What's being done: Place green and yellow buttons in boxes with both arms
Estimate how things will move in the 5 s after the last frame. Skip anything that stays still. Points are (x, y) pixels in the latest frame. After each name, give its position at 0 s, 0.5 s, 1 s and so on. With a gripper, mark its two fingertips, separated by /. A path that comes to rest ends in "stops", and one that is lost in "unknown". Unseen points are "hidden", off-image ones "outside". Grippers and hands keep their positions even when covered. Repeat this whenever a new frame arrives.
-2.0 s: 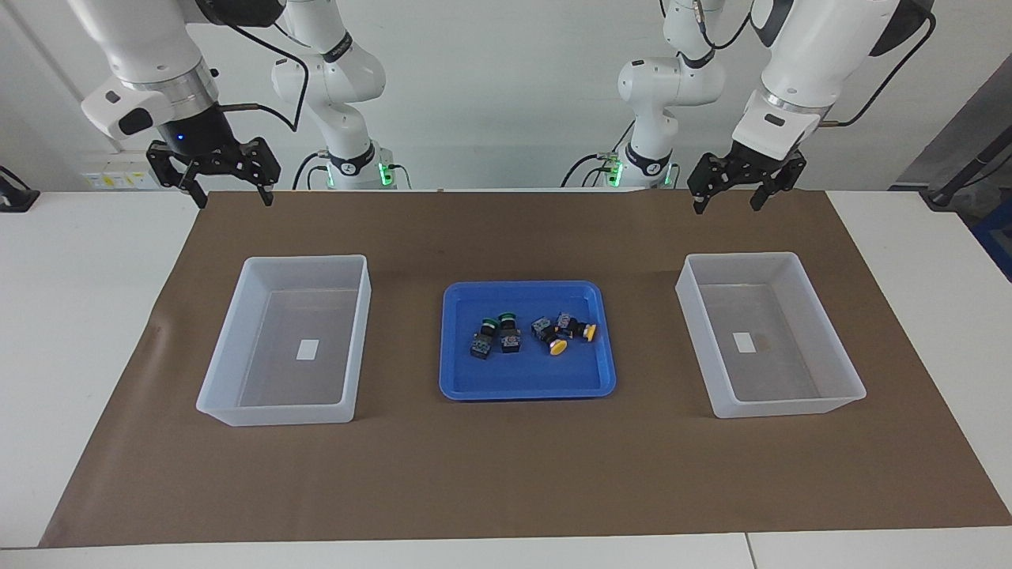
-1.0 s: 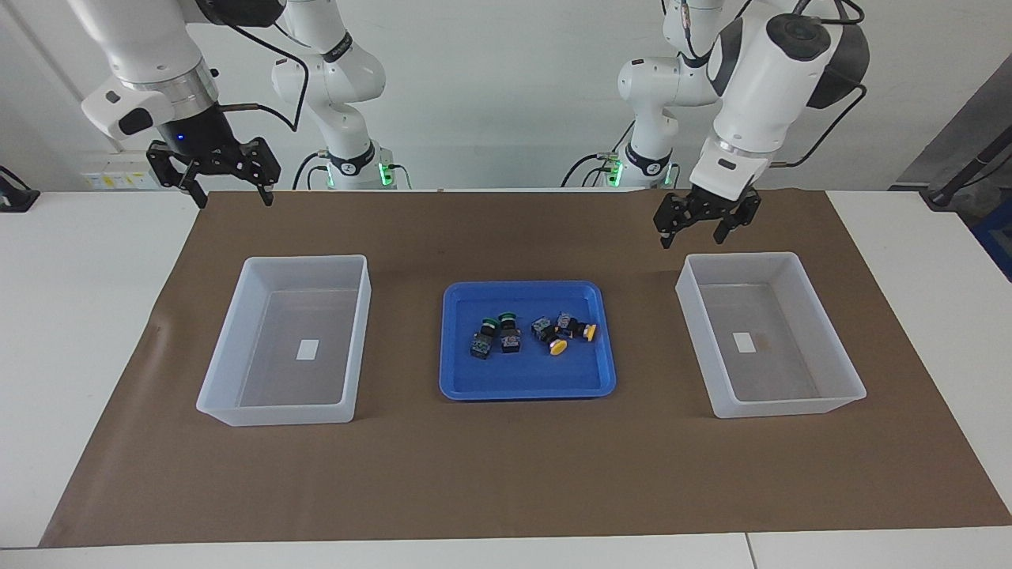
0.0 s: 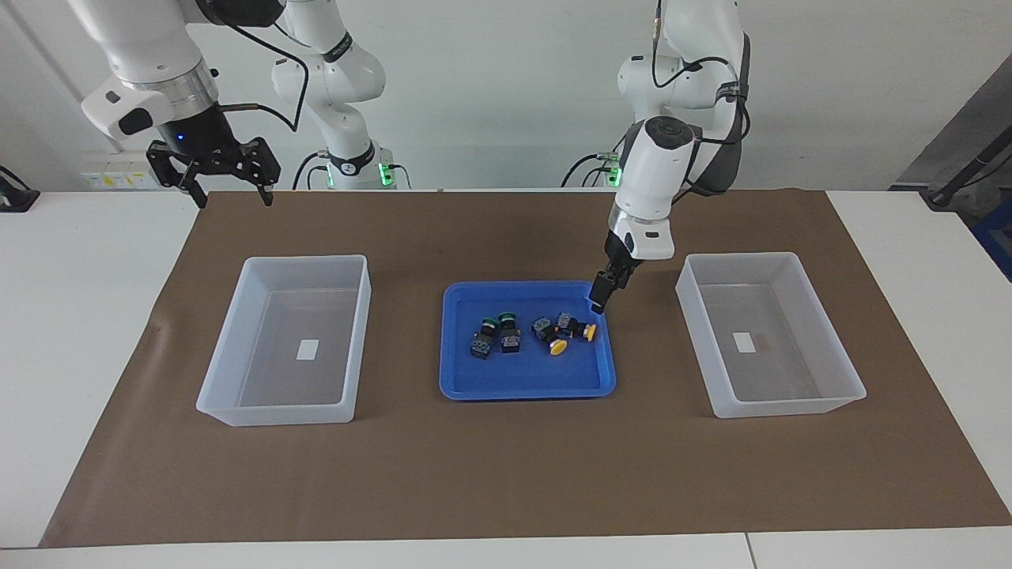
yellow button: (577, 329) (577, 329) (577, 329) (594, 332) (617, 336) (688, 331) (766, 330) (756, 332) (741, 338) stops
robot's left gripper: (599, 312)/(620, 289) (568, 324)/(583, 299) (563, 340)/(574, 314) (564, 339)/(569, 326) (586, 350)/(589, 336) (670, 339)/(678, 324) (745, 330)/(762, 322) (739, 330)/(758, 328) (724, 334)/(743, 335) stops
robot's right gripper: (205, 203)/(266, 201) (205, 203)/(266, 201) (205, 203)/(266, 201) (205, 203)/(266, 201) (205, 203)/(266, 201) (205, 203)/(266, 201) (205, 203)/(266, 201) (205, 203)/(266, 201) (205, 203)/(266, 201) (205, 203)/(266, 201) (227, 212)/(285, 215)

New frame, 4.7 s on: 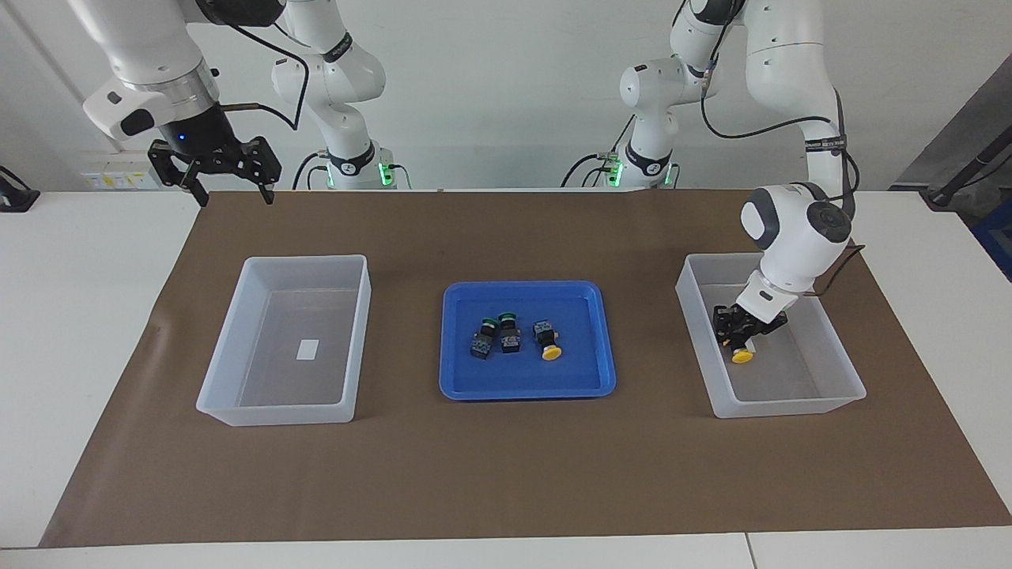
green button: (484, 338) (484, 338) (484, 338) (484, 338) (484, 338) (478, 339) (443, 341) (310, 337) (272, 350) (286, 360) (291, 362)
robot's left gripper: (723, 341)/(742, 342) (720, 340)/(748, 341) (737, 327)/(772, 329) (677, 315)/(714, 311) (638, 318)/(675, 312) (629, 324)/(664, 317) (598, 331)/(631, 324) (562, 349)/(593, 342) (540, 349)/(570, 343) (534, 342)/(554, 338) (540, 343)/(556, 340)
robot's right gripper: (206, 202)/(267, 200) (280, 241)/(334, 247) (397, 320)/(442, 332) (458, 333)/(498, 349) (463, 339)/(500, 356) (473, 345)/(492, 354) (433, 346)/(452, 353) (301, 342)/(324, 343) (259, 361)/(282, 359) (276, 373)/(298, 368) (271, 356)/(323, 344)

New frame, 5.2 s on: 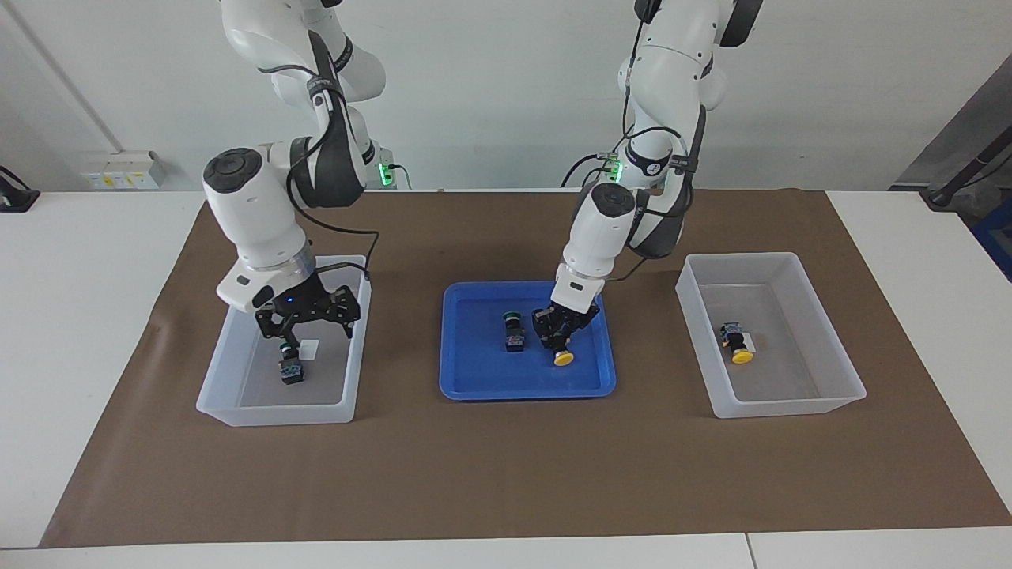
yellow button: (560, 346) (624, 348) (699, 345) (756, 340) (783, 339) (779, 344) (772, 348) stops
green button: (514, 332) (514, 332) (514, 332) (512, 333) (489, 338) (378, 329) (317, 327) stops
robot's left gripper: (546, 347)/(562, 343) (610, 346)/(627, 339) (683, 339)/(701, 335) (753, 335)/(772, 333) (770, 333)/(788, 332) (765, 340)/(783, 337) (759, 347)/(776, 345) (760, 347)/(777, 345) (758, 347)/(777, 344) (749, 345)/(785, 340) (760, 334)/(799, 329)
robot's right gripper: (296, 345)/(347, 335) (409, 331)/(457, 324) (490, 330)/(534, 323) (493, 342)/(527, 336) (488, 347)/(508, 345) (360, 332)/(384, 328) (295, 333)/(318, 327) (304, 336)/(332, 327) (284, 326)/(335, 319) (247, 271)/(304, 271) (220, 223)/(279, 225)

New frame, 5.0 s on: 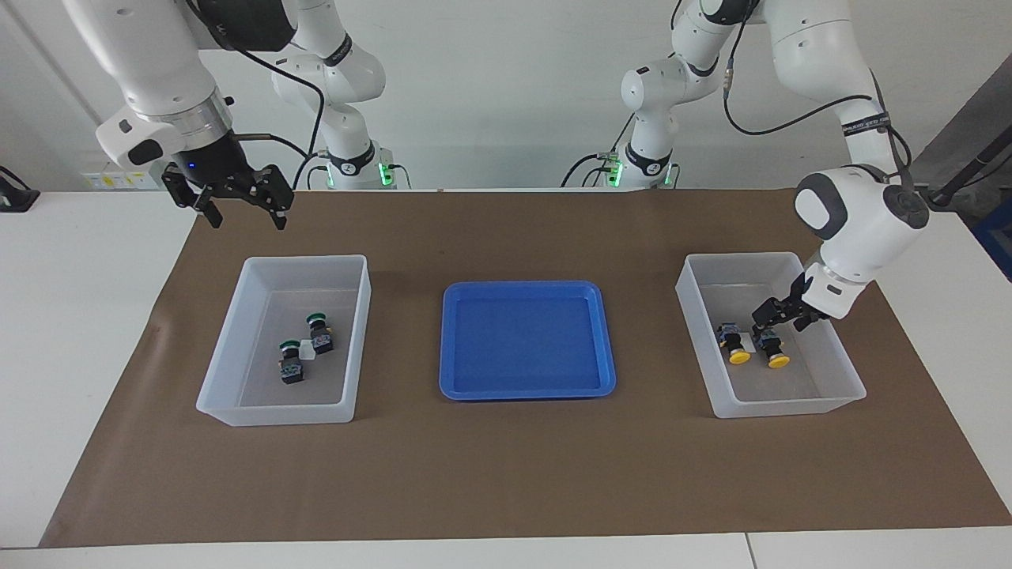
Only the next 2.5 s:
robot's left gripper: (760, 333)/(799, 329) (772, 294)/(815, 291) (745, 258)/(794, 258) (739, 214)/(791, 215) (747, 205)/(800, 204) (750, 205)/(805, 203)

